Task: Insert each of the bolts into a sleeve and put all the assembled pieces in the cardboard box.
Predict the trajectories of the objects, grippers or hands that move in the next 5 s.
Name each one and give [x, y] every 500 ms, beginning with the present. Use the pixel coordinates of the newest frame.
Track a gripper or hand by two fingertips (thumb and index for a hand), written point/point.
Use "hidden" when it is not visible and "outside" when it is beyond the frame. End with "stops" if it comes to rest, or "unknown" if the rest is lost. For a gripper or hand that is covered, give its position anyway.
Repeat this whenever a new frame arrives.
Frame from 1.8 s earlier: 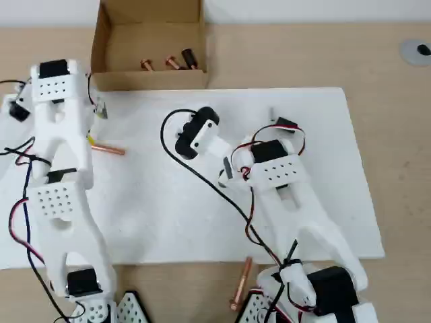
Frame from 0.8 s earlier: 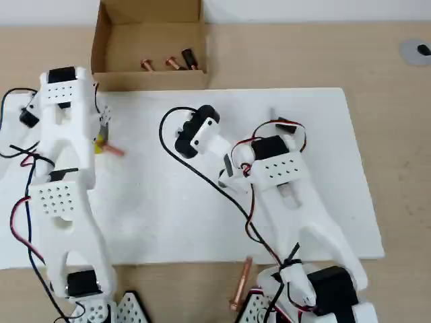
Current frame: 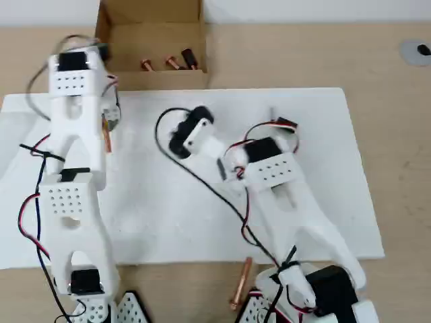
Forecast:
copper bolt: [106, 131] [95, 129] [90, 131] [90, 132] [88, 133] [72, 134] [35, 138] [5, 138] [2, 125] [1, 124] hidden
left gripper: [99, 128]/[108, 125] [92, 124]/[104, 122] [86, 124]/[97, 123] [88, 126]/[98, 124] [86, 126]/[97, 125] [70, 128]/[80, 126] [31, 133]/[39, 129] [0, 135]/[6, 131] [0, 130]/[4, 125] [0, 127]/[1, 124] [5, 112]/[8, 109]
right gripper: [222, 182]/[238, 168] [205, 174]/[221, 160] [200, 155]/[215, 141] [189, 151]/[204, 137] [183, 147]/[199, 134] [180, 148]/[195, 134] [180, 157]/[190, 139] [181, 163]/[187, 143] [185, 160]/[189, 147] [179, 128]/[185, 117] [170, 92]/[182, 84]

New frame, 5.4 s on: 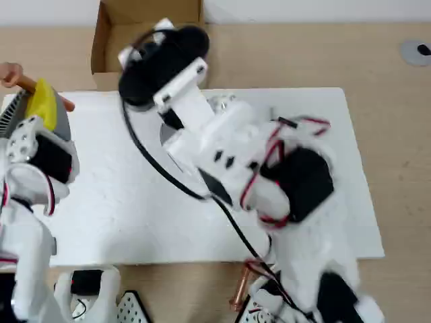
copper bolt: [36, 87] [61, 94] [100, 118] [119, 132] [124, 139] [123, 138] [130, 140] [138, 146] [145, 161] [154, 158] hidden
black sleeve: hidden [172, 129] [152, 151] [146, 160] [148, 161] [147, 161] [150, 161] [151, 161] [149, 166] [154, 158] hidden
left gripper: [27, 90]/[42, 79] [53, 94]/[69, 86] [91, 117]/[106, 111] [109, 130]/[125, 125] [114, 137]/[131, 132] [112, 137]/[129, 131] [120, 138]/[136, 133] [127, 143]/[144, 140] [129, 155]/[149, 155] [110, 170]/[136, 170] [98, 166]/[124, 166]
right gripper: [165, 116]/[179, 106] [164, 136]/[182, 124] [145, 158]/[162, 144] [138, 167]/[154, 152] [140, 168]/[155, 152] [139, 168]/[155, 152] [143, 168]/[157, 152] [144, 168]/[157, 152] [142, 172]/[156, 157] [148, 163]/[162, 149] [164, 70]/[178, 64]

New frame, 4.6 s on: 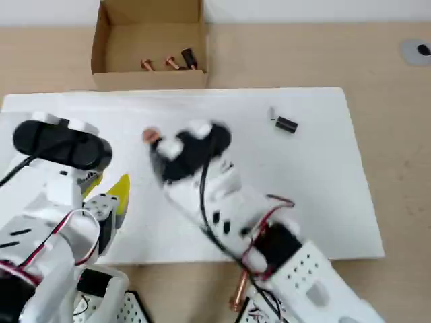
copper bolt: [160, 148] hidden [169, 44] hidden hidden [166, 63] stops
black sleeve: [159, 147] hidden [168, 44] hidden hidden [166, 63] stops
left gripper: [101, 174]/[127, 174] [100, 168]/[124, 169] [107, 178]/[123, 178] [110, 186]/[123, 186] [65, 179]/[75, 179] [53, 184]/[63, 184] [41, 177]/[47, 175] [49, 183]/[54, 181] [59, 192]/[65, 190] [65, 200]/[72, 197] [71, 208]/[79, 205]
right gripper: [152, 152]/[167, 140] [164, 64]/[178, 59] [164, 46]/[176, 41] [166, 63]/[184, 53] [164, 56]/[184, 47] [179, 54]/[201, 44] [217, 52]/[241, 42] [251, 117]/[271, 109] [261, 161]/[277, 155] [260, 179]/[274, 174] [259, 197]/[271, 193]

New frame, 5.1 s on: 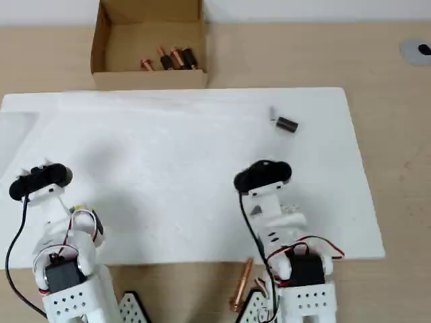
copper bolt: [241, 285] [241, 285] [241, 285] hidden [159, 229] [145, 207] [132, 186] stops
human hand: outside [239, 322]/[244, 309] [227, 283]/[233, 261] [213, 292]/[223, 267] [159, 247]/[156, 232] [132, 214]/[130, 192] [118, 192]/[121, 161] outside outside outside outside

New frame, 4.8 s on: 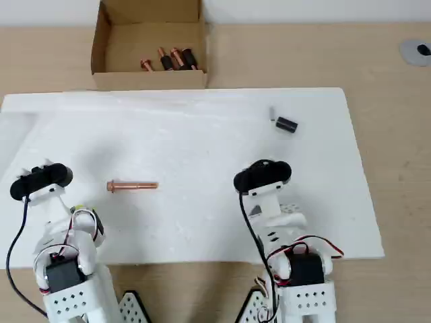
copper bolt: [132, 186] [132, 186] [132, 186] [132, 186] [132, 186] [132, 186] [132, 186] [132, 186] [132, 190] [159, 219] [202, 223]
left gripper: [71, 209]/[79, 206] [71, 209]/[79, 206] [71, 209]/[79, 206] [72, 203]/[80, 200] [81, 191]/[90, 185] [100, 180]/[114, 171] [108, 192]/[123, 177] [106, 193]/[116, 178] [106, 195]/[116, 183] [111, 187]/[121, 182] [127, 182]/[154, 169]
right gripper: [259, 199]/[271, 195] [259, 199]/[271, 195] [257, 199]/[269, 195] [252, 195]/[265, 190] [257, 175]/[274, 170] [285, 141]/[306, 139] [290, 113]/[317, 112] [273, 120]/[300, 109] stops

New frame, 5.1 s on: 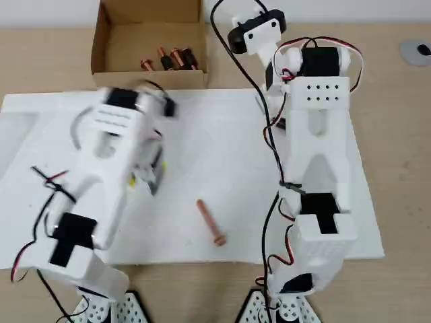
copper bolt: [211, 223] [234, 199] hidden [232, 145] [232, 145] [232, 145] [232, 145] [232, 145] [232, 145] [232, 145] hidden
left gripper: [131, 182]/[162, 166] [182, 170]/[198, 190] [227, 169]/[237, 195] [242, 149]/[254, 176] [245, 144]/[258, 171] [248, 147]/[259, 172] [220, 128]/[234, 145] [203, 112]/[219, 125] [225, 126]/[242, 145] [232, 134]/[248, 154] [236, 137]/[246, 149]
right gripper: [273, 121]/[299, 110] [374, 113]/[399, 111] outside outside outside outside outside outside outside outside outside

